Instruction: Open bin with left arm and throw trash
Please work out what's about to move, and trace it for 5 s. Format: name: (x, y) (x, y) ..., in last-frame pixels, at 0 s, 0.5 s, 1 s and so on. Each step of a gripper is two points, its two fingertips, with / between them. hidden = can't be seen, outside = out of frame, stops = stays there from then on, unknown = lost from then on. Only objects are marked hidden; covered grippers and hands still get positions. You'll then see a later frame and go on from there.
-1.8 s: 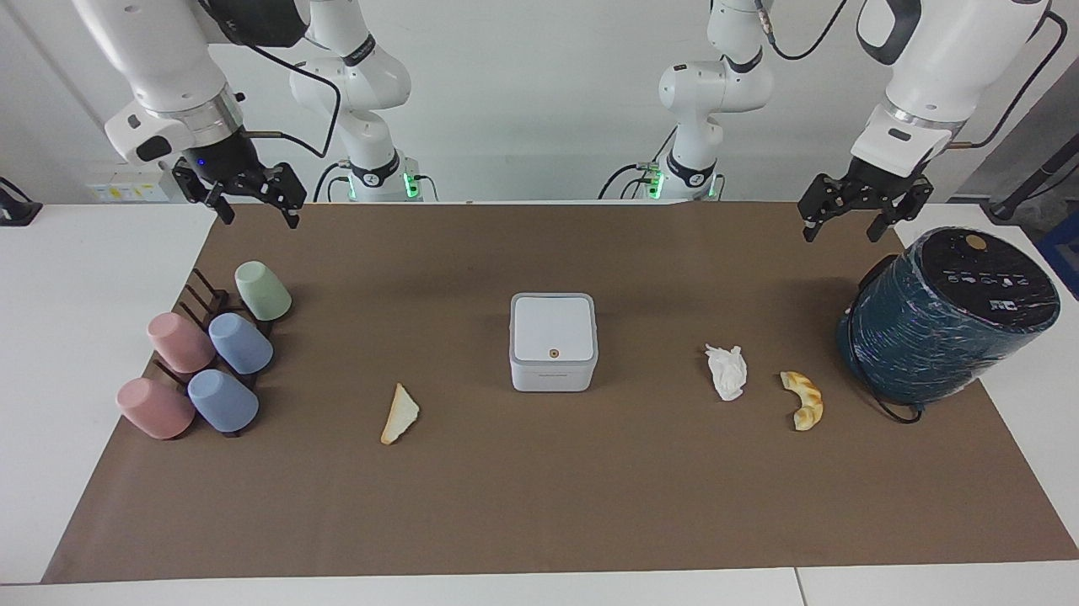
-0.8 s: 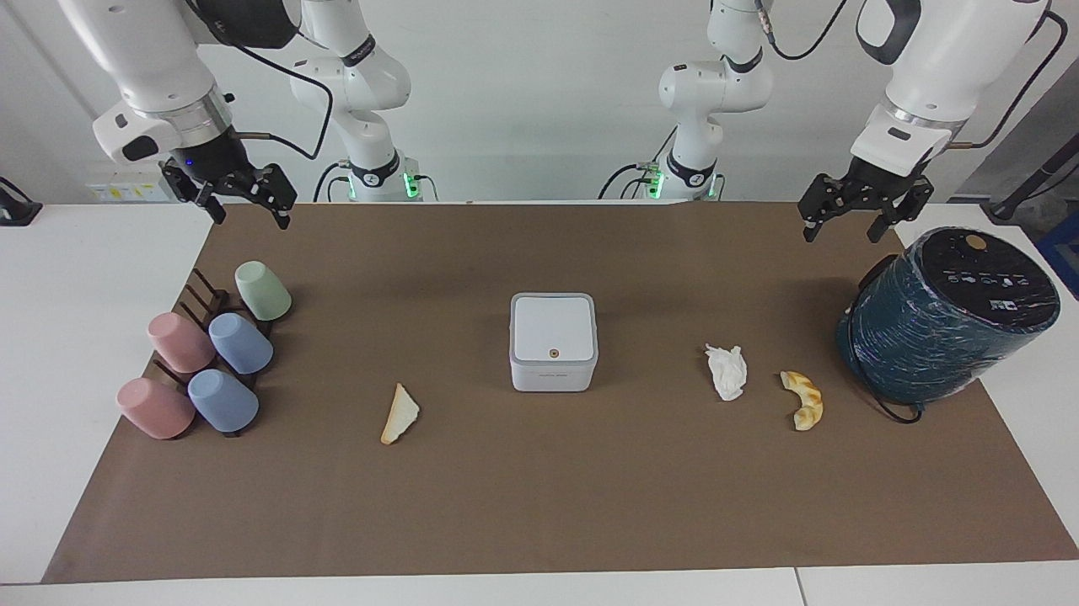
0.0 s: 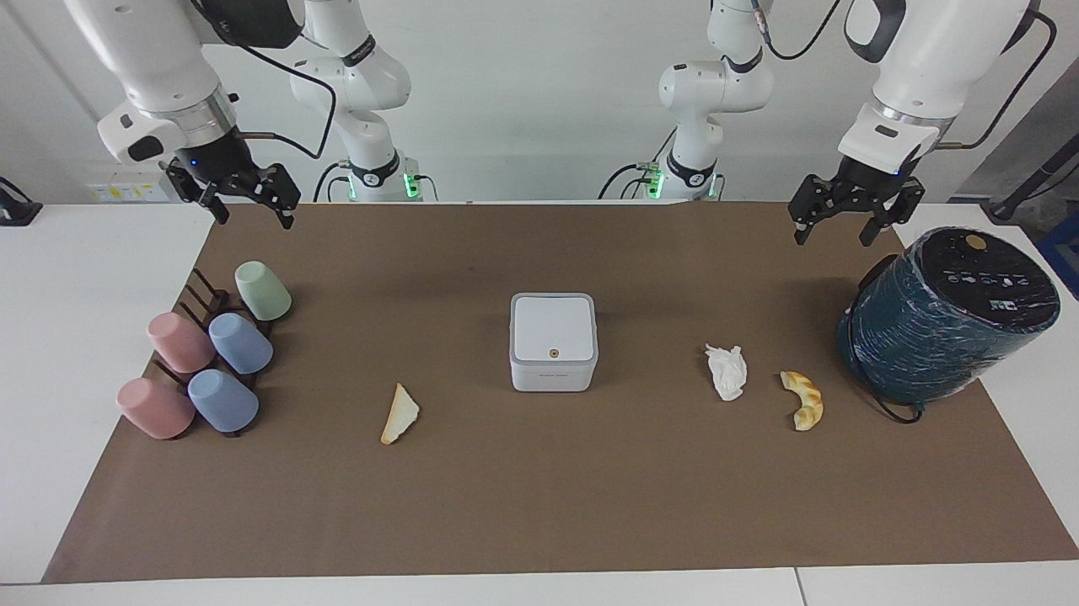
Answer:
robot's left gripper: (804, 240)/(865, 240) (801, 240)/(862, 241) (731, 248)/(792, 251) (621, 301)/(668, 303) (596, 326)/(608, 327) (561, 347)/(561, 347) (560, 360)/(561, 360) (558, 371)/(558, 371) (551, 368)/(552, 368) stops

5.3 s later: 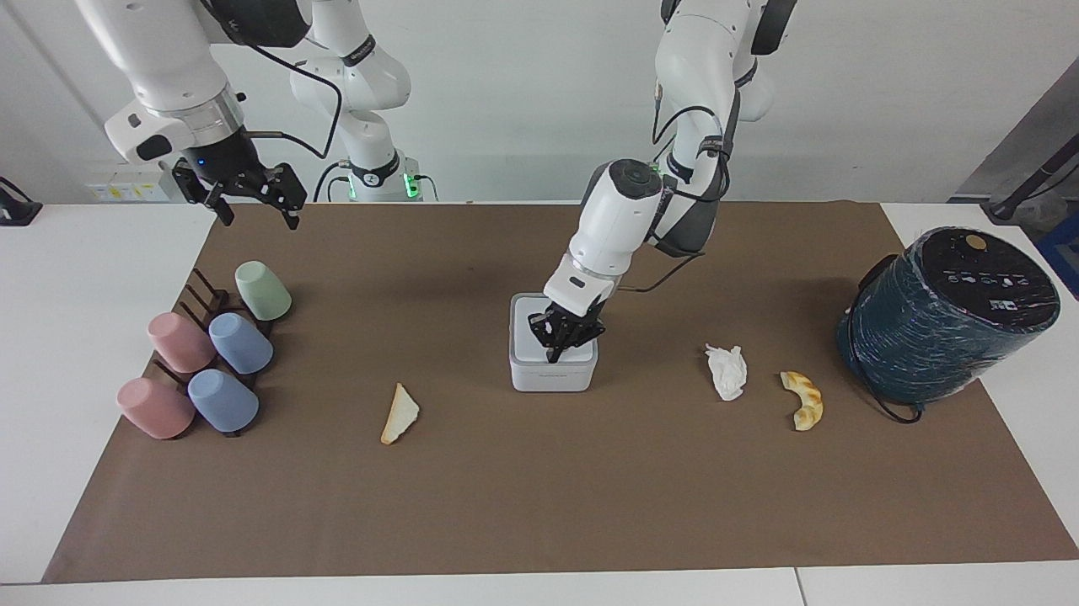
pale wedge-shaped fruit peel: (400, 414) (400, 414) (400, 414) (400, 414) (400, 414) (400, 414) (400, 414) (396, 414) (394, 412) (407, 394) (442, 363)
robot's left gripper: (550, 360)/(551, 360) (561, 345)/(562, 345) (586, 314)/(587, 314) (650, 304)/(650, 304) (786, 261)/(787, 261) (817, 234)/(818, 234) (820, 227)/(821, 227) (809, 226)/(836, 225) (797, 222)/(855, 220) stops
robot's right gripper: (231, 221)/(292, 225) (231, 221)/(292, 225) (236, 227)/(298, 230) (288, 286)/(349, 287) (339, 376)/(393, 380) (364, 411)/(410, 422) (368, 415)/(410, 428) (378, 419)/(402, 427) (388, 415)/(398, 419) (382, 399)/(388, 400) (435, 365)/(441, 366)

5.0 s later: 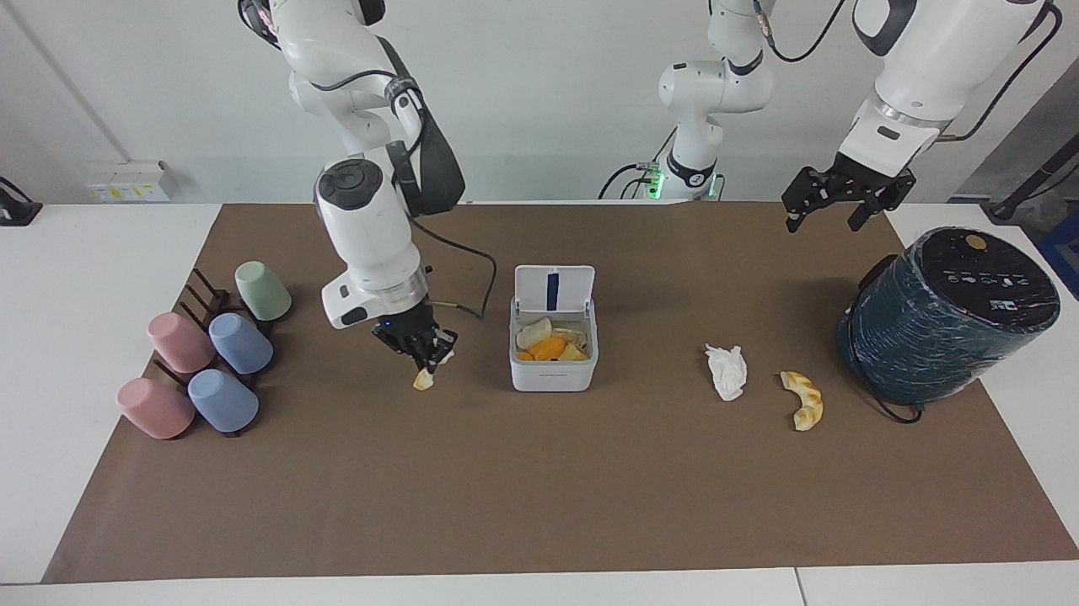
pale wedge-shaped fruit peel: (432, 365) (535, 339) (556, 332) (551, 330) (560, 343) stops
crumpled white tissue: (727, 370) (727, 370) (727, 370) (727, 370) (727, 370) (727, 370) (727, 371) (727, 374) (729, 374) (649, 350) (583, 330)
robot's left gripper: (795, 227)/(853, 225) (794, 227)/(852, 225) (794, 233)/(852, 232) (778, 271)/(834, 270) (760, 332)/(812, 331) (741, 355)/(790, 354) (706, 379)/(750, 377) (715, 382)/(736, 381) (731, 379)/(733, 379) (644, 354)/(647, 353) (568, 329)/(570, 328)
robot's right gripper: (425, 368)/(431, 369) (529, 340)/(535, 341) (550, 334)/(556, 335) (544, 334)/(556, 336) (529, 327)/(571, 334) (522, 331)/(567, 336) (440, 365)/(493, 372) (349, 351)/(408, 356) (276, 304)/(338, 314) (214, 253)/(275, 263) (211, 233)/(272, 243)

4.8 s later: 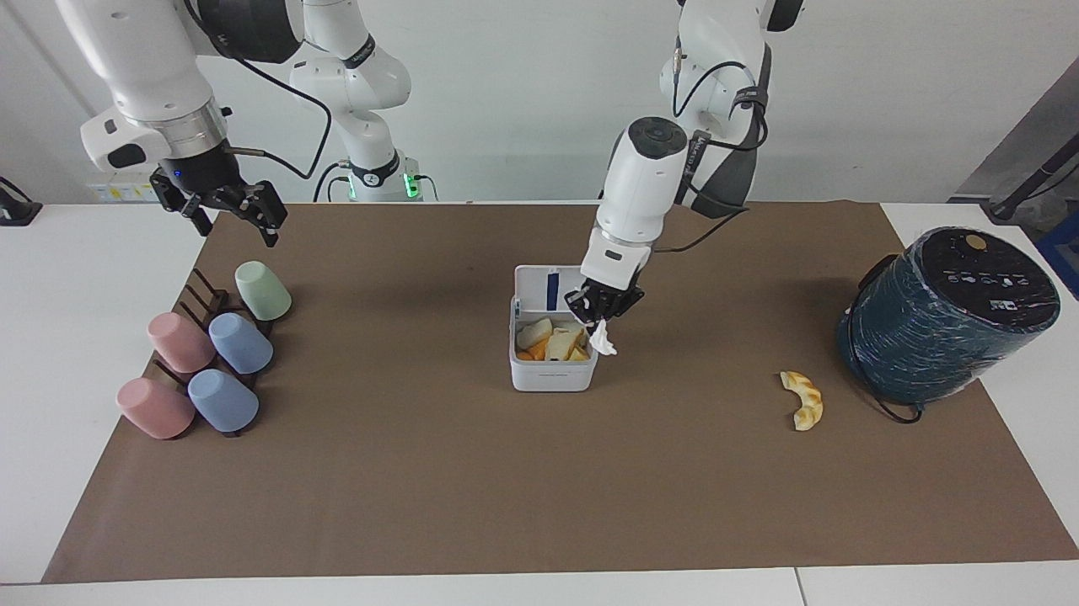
crumpled white tissue: (600, 333) (559, 328) (550, 342) (542, 342) stops
curved yellow fruit peel: (804, 399) (804, 399) (804, 399) (804, 399) (804, 399) (804, 399) (804, 399) (795, 405) (784, 411) (691, 376) (584, 334)
robot's left gripper: (593, 334)/(595, 334) (552, 327)/(554, 327) (544, 332)/(565, 327) (570, 338)/(615, 325) (748, 374)/(800, 368) (795, 397)/(848, 397) (789, 411)/(838, 411) (789, 411)/(812, 411) (797, 415)/(803, 415) (693, 380)/(696, 379) (587, 331)/(591, 330)
robot's right gripper: (209, 232)/(270, 242) (213, 233)/(274, 244) (220, 231)/(280, 241) (235, 222)/(294, 229) stops

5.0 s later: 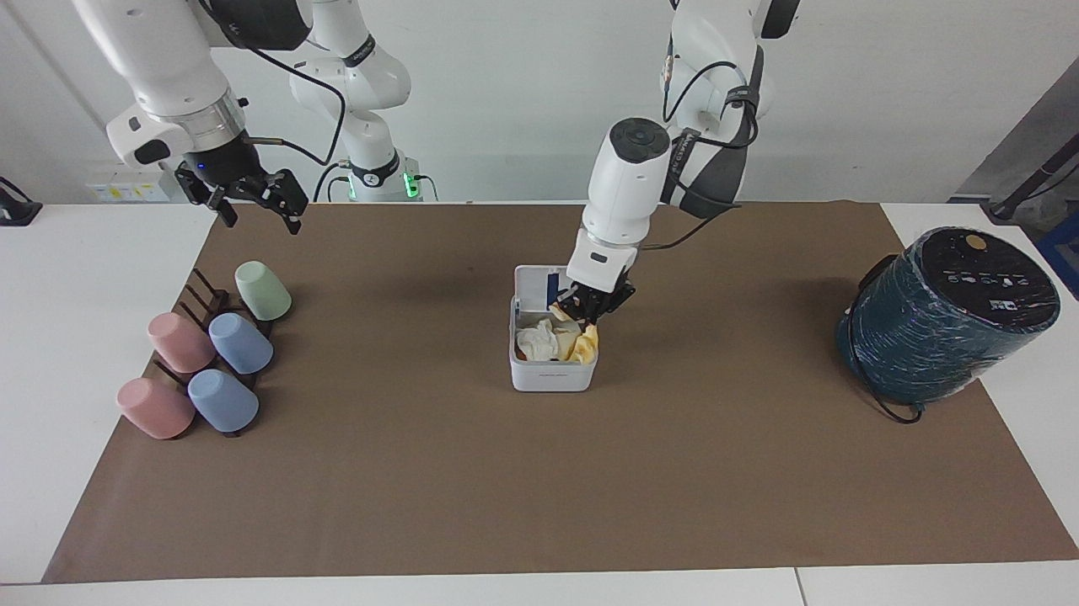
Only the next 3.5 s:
curved yellow fruit peel: (578, 332) (556, 327) stops
robot's left gripper: (583, 330)/(587, 329) (560, 325)/(564, 324) (553, 321)/(593, 312) (640, 311)/(682, 297) (765, 269)/(810, 260) (766, 255)/(817, 248) (765, 246)/(821, 239) (772, 244)/(830, 240)

